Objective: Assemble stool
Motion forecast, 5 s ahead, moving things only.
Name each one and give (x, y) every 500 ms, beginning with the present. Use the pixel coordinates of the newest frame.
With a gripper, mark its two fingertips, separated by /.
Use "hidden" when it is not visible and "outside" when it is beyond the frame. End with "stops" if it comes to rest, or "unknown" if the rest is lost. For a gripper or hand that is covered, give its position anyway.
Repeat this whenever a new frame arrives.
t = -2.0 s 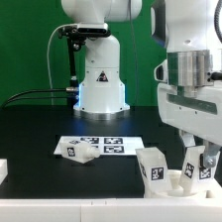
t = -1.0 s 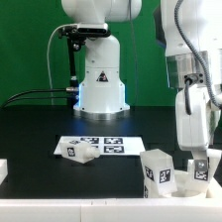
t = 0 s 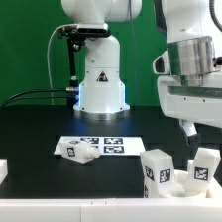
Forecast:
white stool leg: (159, 173) (159, 173) (159, 173) (159, 173) (159, 173) (158, 173) (155, 168) (152, 160) (155, 156) (166, 154) (170, 154)
white stool leg: (202, 172) (202, 172) (202, 172) (202, 172) (202, 172) (201, 173) (197, 174) (191, 174) (182, 174) (166, 175) (160, 174)
round white stool seat: (175, 190) (175, 190) (175, 190) (175, 190) (175, 190) (175, 190) (174, 189) (173, 187) (173, 185) (176, 187) (175, 187)
gripper: (197, 147)/outside (191, 146)/outside (195, 145)/outside (196, 149)/outside (197, 158)/(219, 146) (200, 171)/(210, 158) (199, 167)/(208, 162) (182, 167)/(202, 166) (173, 165)/(195, 167) (158, 166)/(177, 173) (152, 162)/(164, 172)

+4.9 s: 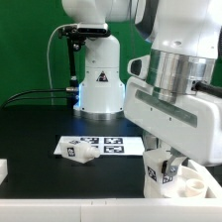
white stool leg: (170, 154) hidden (161, 154) stops
white stool leg: (161, 174) (156, 173) stops
round white stool seat: (176, 187) (174, 188) (170, 188) stops
gripper: (153, 162)/(166, 172) (149, 160)/(159, 172) (135, 139)/(155, 156) (125, 131)/(145, 147) (114, 129)/(136, 141) (106, 126)/(133, 137) (102, 130)/(115, 143) (109, 133)/(111, 145) (105, 136)/(92, 148) (107, 137)/(91, 149) (98, 143)/(80, 155)

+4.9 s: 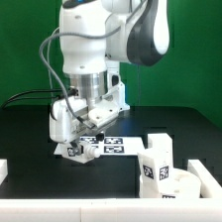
white stool leg: (79, 151) (81, 149) (80, 149) (78, 150) (76, 150) (74, 151) (74, 152) (74, 152) (74, 152) (74, 151) (72, 144)
gripper: (98, 142)/(80, 153) (98, 146)/(81, 158) (89, 147)/(86, 155) (87, 147)/(91, 155) (71, 149)/(86, 153) (68, 147)/(91, 153) (57, 139)/(84, 143) (57, 137)/(87, 138) (48, 143)/(77, 146) (53, 144)/(80, 152) (55, 151)/(81, 159)

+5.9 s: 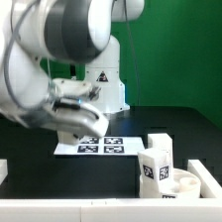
white stool leg: (70, 131) (86, 116) (103, 101) (112, 106) (156, 109) (176, 117) (185, 126) (188, 136) (190, 146) (192, 153) (194, 157)
gripper: (61, 139)/(75, 142) (60, 121)/(76, 122) (90, 94)/(109, 95) (97, 98)/(117, 98) (157, 100)/(179, 100) (160, 102)/(182, 102) (174, 112)/(198, 112) (193, 124)/(217, 123) (179, 130)/(202, 131) (184, 140)/(206, 141) (184, 146)/(205, 147)

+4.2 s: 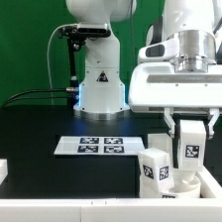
white stool leg: (156, 172) (158, 172) (159, 171) (159, 171) (159, 171) (159, 171) (159, 171) (159, 171) (159, 171) (160, 172) (161, 172)
white stool leg: (191, 149) (193, 155) (194, 158) (194, 159) (194, 161) stops
gripper: (181, 136)/(203, 137) (184, 142)/(206, 143) (184, 146)/(205, 147) (185, 147)/(206, 148) (174, 147)/(215, 150) (179, 136)/outside (177, 135)/(220, 137) (173, 137)/(213, 139) (177, 139)/(215, 142) (181, 146)/(217, 152) (188, 149)/(207, 153)

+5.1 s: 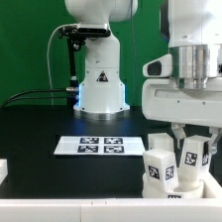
white stool leg: (195, 161) (196, 161) (196, 162) (197, 162) (199, 164) stops
gripper: (188, 149)/(207, 153) (192, 150)/(204, 154) (198, 150)/(201, 155) (201, 151)/(197, 156) (201, 143)/(203, 152) (195, 135)/(216, 142) (187, 135)/outside (186, 135)/outside (182, 141)/(220, 139) (182, 139)/(216, 134) (183, 141)/(215, 135)

